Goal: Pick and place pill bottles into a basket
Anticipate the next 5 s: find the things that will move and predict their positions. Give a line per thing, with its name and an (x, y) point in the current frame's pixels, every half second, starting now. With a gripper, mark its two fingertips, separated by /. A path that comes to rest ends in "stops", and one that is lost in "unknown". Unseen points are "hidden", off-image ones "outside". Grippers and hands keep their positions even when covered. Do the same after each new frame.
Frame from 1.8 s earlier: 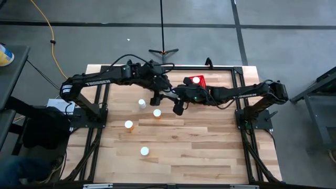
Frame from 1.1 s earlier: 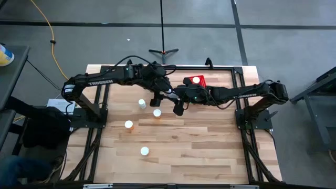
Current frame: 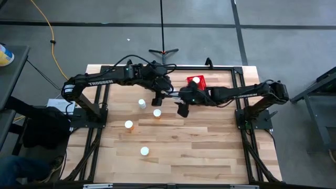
white pill bottle: (174, 94) (175, 91) (186, 90) (189, 88) stops
robot's left gripper: (173, 88)/(171, 97) (174, 86)/(173, 95) (184, 86)/(185, 93) (187, 83)/(189, 91) stops
robot's right gripper: (176, 102)/(179, 94) (199, 92)/(204, 85) (213, 84)/(218, 79) (202, 92)/(206, 84) (193, 94)/(196, 83) (189, 94)/(190, 82) (188, 92)/(189, 83) (189, 91)/(189, 84) stops

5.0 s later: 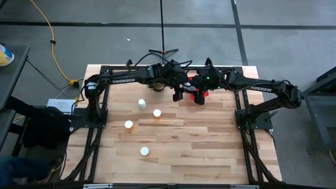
white pill bottle: (189, 87) (191, 83) (193, 80) (202, 79) (200, 83) (198, 84) stops
robot's left gripper: (187, 83)/(188, 91) (186, 81)/(188, 91) (177, 77)/(180, 86) (178, 75)/(181, 83) (189, 79)/(191, 88) (193, 77)/(196, 87) (194, 74)/(198, 84) (196, 77)/(199, 86) (196, 80)/(199, 87) stops
robot's right gripper: (187, 92)/(188, 85) (187, 88)/(189, 83) (190, 83)/(192, 79) (197, 80)/(200, 78) (195, 85)/(198, 82) stops

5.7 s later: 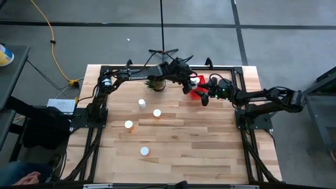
robot's left gripper: (193, 80)/(195, 85) (190, 81)/(192, 87) (194, 79)/(196, 86) (197, 78)/(199, 84) (199, 80)/(201, 86) (199, 78)/(201, 84) (198, 75)/(201, 82) (197, 75)/(200, 81) (197, 73)/(200, 80) (195, 77)/(198, 83) (197, 77)/(200, 83)
robot's right gripper: (194, 91)/(197, 86) (197, 85)/(200, 80) (197, 83)/(201, 77) (197, 83)/(201, 76) (197, 85)/(200, 78) (198, 81)/(201, 76) (202, 72)/(203, 74) (201, 75)/(202, 79) (202, 72)/(202, 75) (199, 81)/(203, 73) (198, 87)/(202, 77)

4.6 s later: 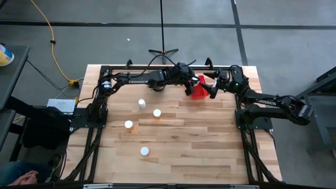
white pill bottle: (195, 81) (197, 80) (198, 79) (199, 79) (200, 79) (200, 80) (198, 81) (197, 83) (196, 86) (195, 89) (195, 89)
robot's left gripper: (194, 76)/(197, 82) (197, 76)/(200, 83) (199, 75)/(202, 82) (199, 76)/(202, 82) (200, 76)/(202, 82) (200, 76)/(203, 83) (197, 76)/(202, 85) (191, 74)/(196, 83) (186, 76)/(191, 85) (186, 76)/(191, 85) (188, 78)/(192, 87)
robot's right gripper: (199, 83)/(203, 74) (198, 87)/(202, 77) (197, 86)/(202, 76) (197, 85)/(202, 76) (196, 85)/(201, 77) (197, 83)/(200, 79) (199, 83)/(202, 79) (195, 85)/(197, 82) (192, 89)/(195, 86) stops

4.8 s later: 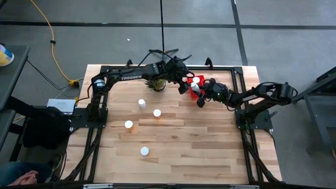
robot's left gripper: (186, 76)/(191, 86) (189, 79)/(192, 88) (191, 80)/(194, 89) (192, 84)/(195, 92) (193, 84)/(195, 93) (194, 84)/(196, 91) (194, 85)/(196, 91) (194, 85)/(196, 89) (196, 82)/(198, 86) stops
robot's right gripper: (193, 91)/(195, 87) (193, 91)/(195, 87) (192, 92)/(194, 88) (192, 92)/(194, 88) (192, 92)/(194, 88) (192, 92)/(194, 88) (192, 92)/(194, 88) (191, 93)/(195, 87) (194, 93)/(197, 87) (197, 92)/(201, 85) (208, 88)/(213, 82)

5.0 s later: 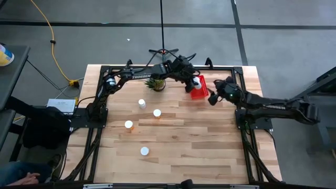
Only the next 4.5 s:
white pill bottle: (197, 83) (195, 89) (194, 89) (195, 90) (196, 89) stops
robot's left gripper: (196, 79)/(198, 84) (195, 83)/(197, 89) (194, 86)/(196, 91) (194, 86)/(196, 92) (194, 86)/(196, 92) (193, 85)/(197, 93) (193, 88)/(197, 93) (189, 91)/(192, 97) (166, 88)/(170, 96) (162, 87)/(166, 95)
robot's right gripper: (207, 88)/(212, 82) (212, 84)/(219, 79) (213, 85)/(219, 80) stops

